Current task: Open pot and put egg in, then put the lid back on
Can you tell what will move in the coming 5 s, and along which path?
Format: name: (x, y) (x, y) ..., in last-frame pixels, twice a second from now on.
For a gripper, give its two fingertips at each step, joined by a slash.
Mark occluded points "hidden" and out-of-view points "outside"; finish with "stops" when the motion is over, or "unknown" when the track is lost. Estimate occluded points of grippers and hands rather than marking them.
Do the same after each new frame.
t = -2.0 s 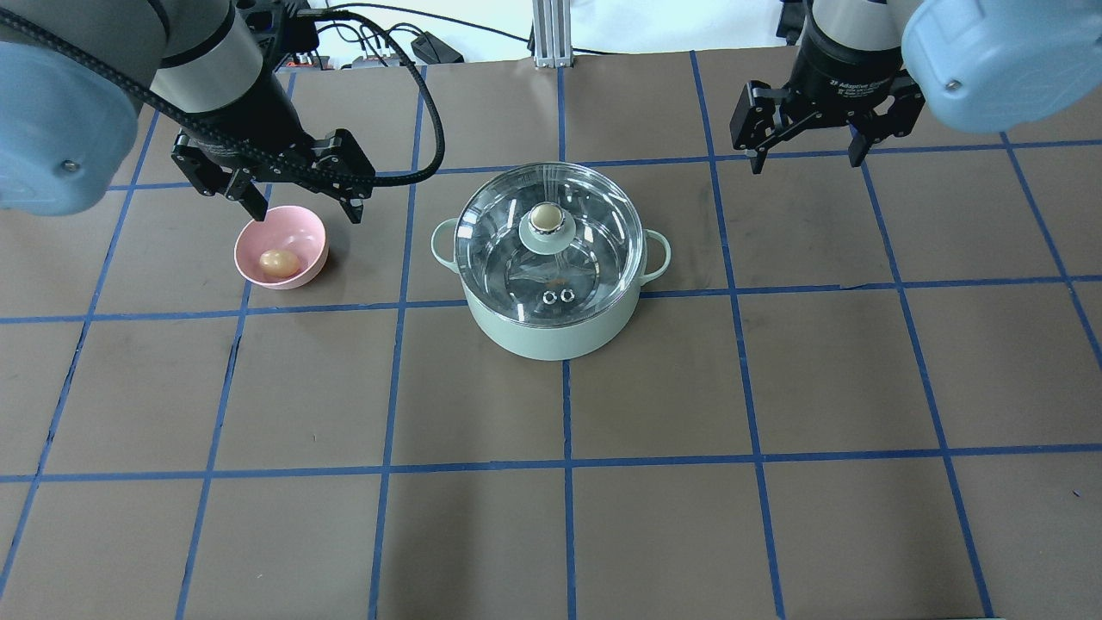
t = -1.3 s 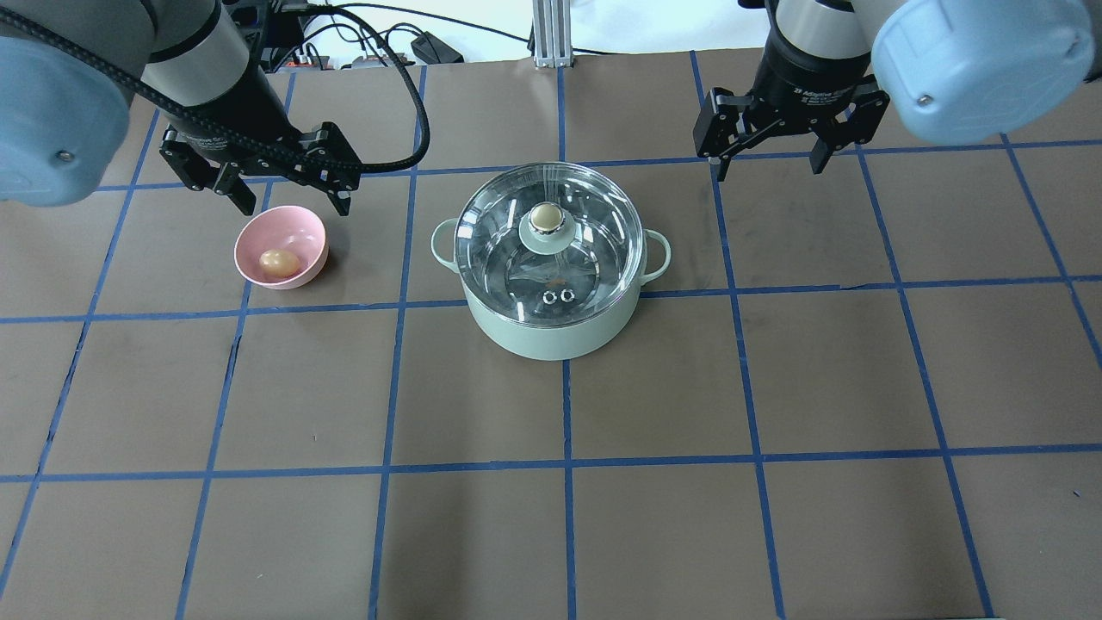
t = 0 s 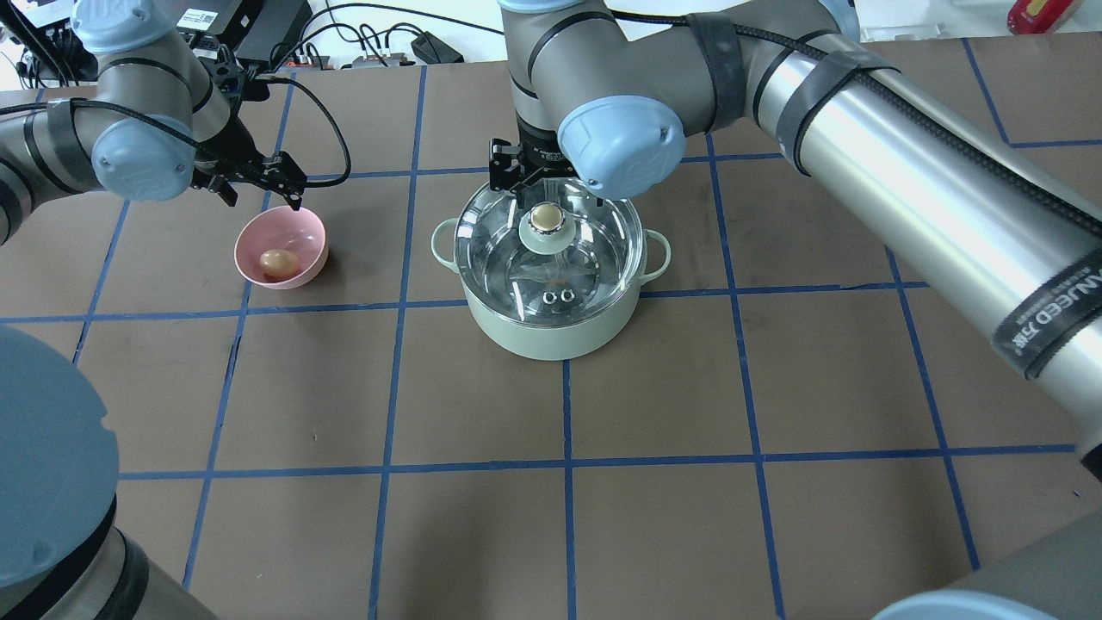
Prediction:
glass pot lid: (549, 243) (549, 243) (550, 243) (552, 242) (551, 237) (566, 220) (580, 207) (734, 180) (773, 183) stops
brown egg: (279, 263) (279, 263) (279, 263) (279, 263) (279, 264) (281, 265) (282, 265) (274, 241) (308, 212) (397, 194) (534, 247)
robot's left gripper: (236, 199)/(295, 203) (239, 228)/(297, 230) (247, 248)/(304, 248) (254, 253)/(309, 253) (260, 257)/(309, 257) (265, 259)/(307, 259) (269, 262)/(306, 262) (255, 243)/(294, 243) (275, 198)/(319, 198) (404, 194)/(452, 187) (513, 240)/(560, 233)
robot's right gripper: (524, 199)/(596, 197) (522, 219)/(592, 217) (521, 223)/(589, 221) (529, 227)/(573, 226) (527, 225)/(564, 225) (529, 210)/(568, 209) (593, 172)/(636, 170) (727, 156)/(775, 150) (751, 164)/(799, 155) stops

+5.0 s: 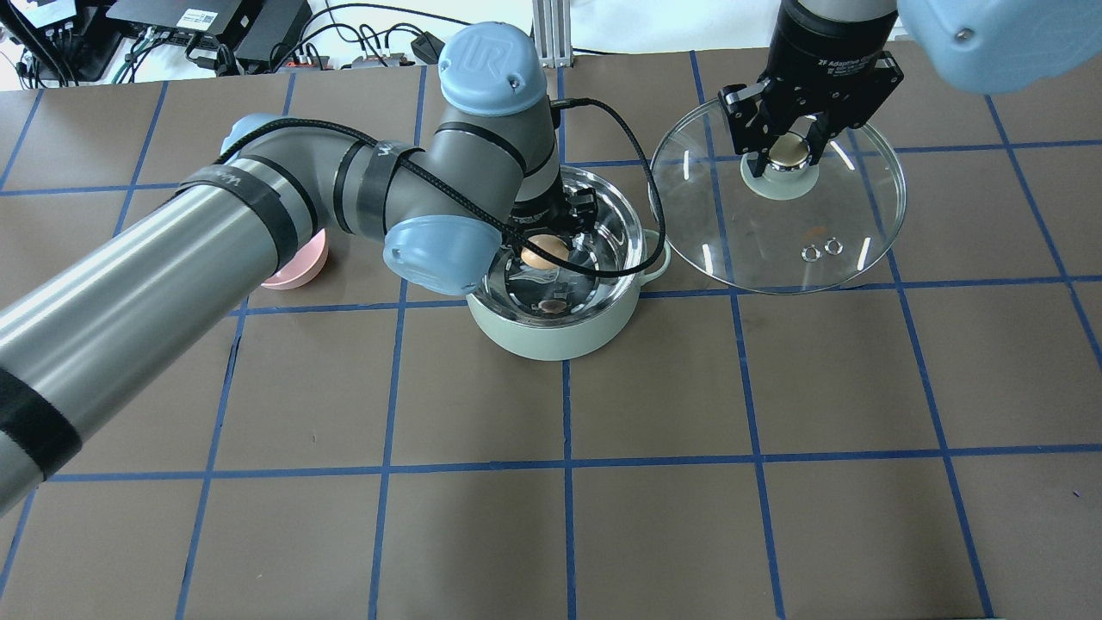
glass pot lid: (778, 189) (778, 189) (780, 188) (791, 185) (796, 184) (739, 186) (681, 191) (628, 205) (575, 219) (546, 230) (547, 236)
brown egg: (544, 251) (552, 267) (554, 279) (556, 295) (558, 311) stops
robot's left gripper: (516, 244)/(562, 237) (531, 267)/(574, 261) (529, 269)/(576, 263) (519, 254)/(584, 245) (480, 246)/(557, 235) (349, 233)/(440, 217) (238, 205)/(329, 193) (226, 202)/(316, 193) stops
robot's right gripper: (756, 170)/(803, 160) (755, 171)/(803, 161) (757, 171)/(804, 160) (774, 166)/(821, 156) (773, 166)/(821, 156) (731, 166)/(778, 159) (625, 179)/(669, 173) (548, 191)/(590, 188) (530, 202)/(569, 200) (524, 214)/(562, 211) (527, 225)/(565, 222)

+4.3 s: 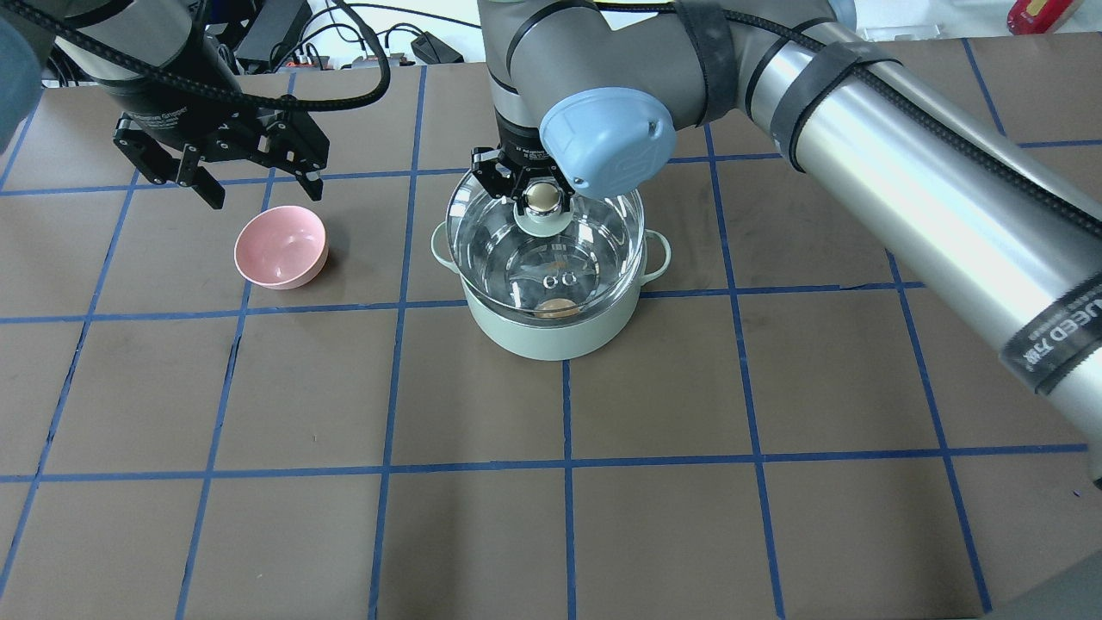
robot's right gripper: (524, 209)/(563, 206) (525, 222)/(563, 218) stops

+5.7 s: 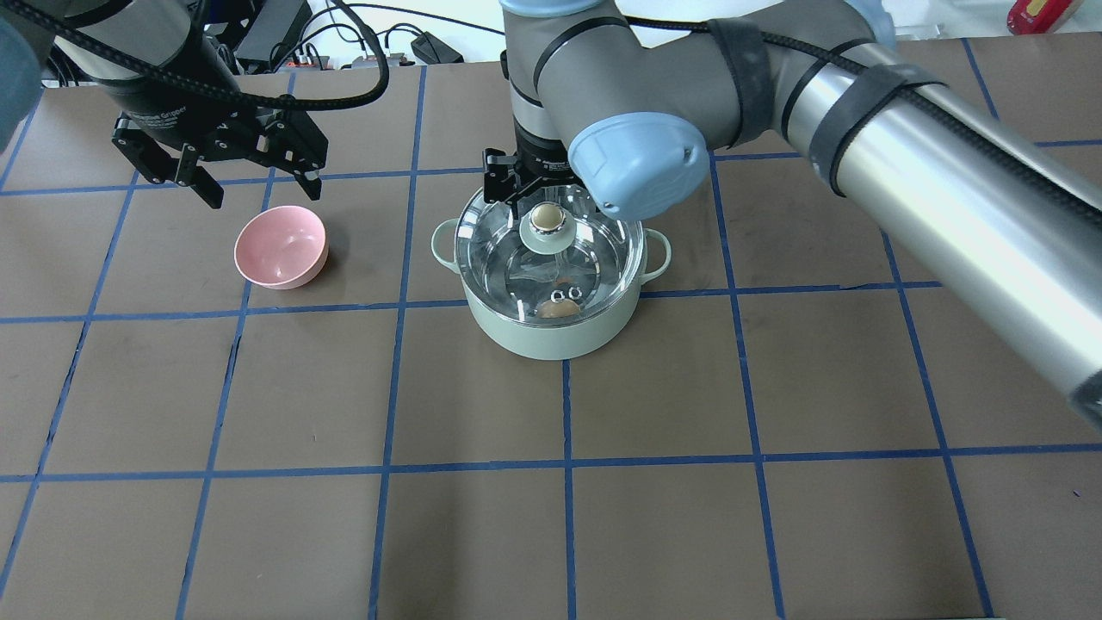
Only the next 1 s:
robot's right gripper: (516, 213)/(590, 208) (625, 163)/(708, 167) (732, 134)/(821, 135)

